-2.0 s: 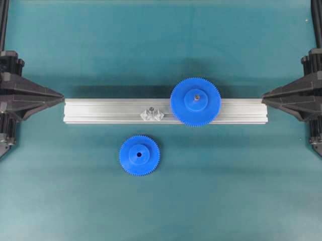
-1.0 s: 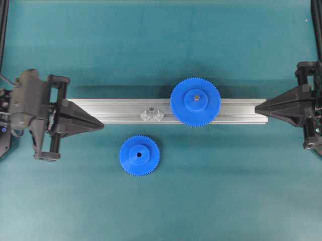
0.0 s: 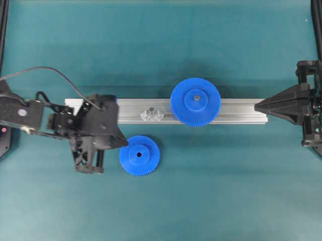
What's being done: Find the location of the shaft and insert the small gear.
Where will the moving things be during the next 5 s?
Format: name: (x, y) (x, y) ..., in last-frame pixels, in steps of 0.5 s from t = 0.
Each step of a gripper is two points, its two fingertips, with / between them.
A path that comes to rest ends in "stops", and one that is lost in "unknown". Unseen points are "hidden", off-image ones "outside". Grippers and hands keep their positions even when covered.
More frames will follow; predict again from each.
robot's left gripper: (124, 144)/(123, 147) (132, 149)/(131, 151) (138, 151)/(138, 153) (139, 152)/(139, 154) (139, 152)/(139, 154) (140, 151)/(139, 156) (143, 138)/(140, 171) (143, 138)/(140, 171) stops

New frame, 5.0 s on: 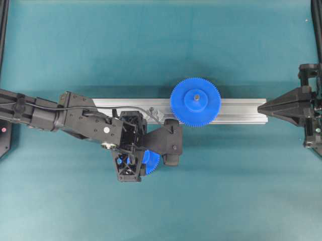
small blue gear: (139, 155) (139, 155) (139, 155) (140, 154) (143, 152) (145, 144) (148, 133) (149, 124) (151, 116) (152, 109) (155, 111)
robot's left gripper: (141, 140)/(139, 171) (140, 146)/(138, 168) (140, 146)/(138, 168) (142, 144)/(140, 167) (145, 140)/(143, 164) (147, 133)/(144, 158) (150, 117)/(146, 143) (151, 108)/(148, 134) (151, 99)/(148, 124) (154, 93)/(151, 118) (157, 96)/(154, 120)

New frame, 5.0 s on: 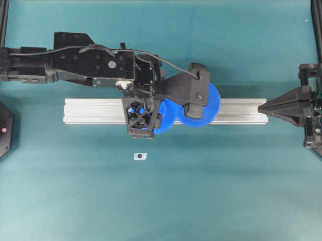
robot's left gripper: (157, 96)/(154, 120) (155, 99)/(152, 123) (154, 101)/(152, 124) (153, 100)/(150, 123) (150, 92)/(149, 115) (150, 93)/(148, 115) (150, 93)/(148, 115) (149, 93)/(148, 115) (151, 88)/(150, 119) (155, 88)/(153, 120) (155, 88)/(153, 120)

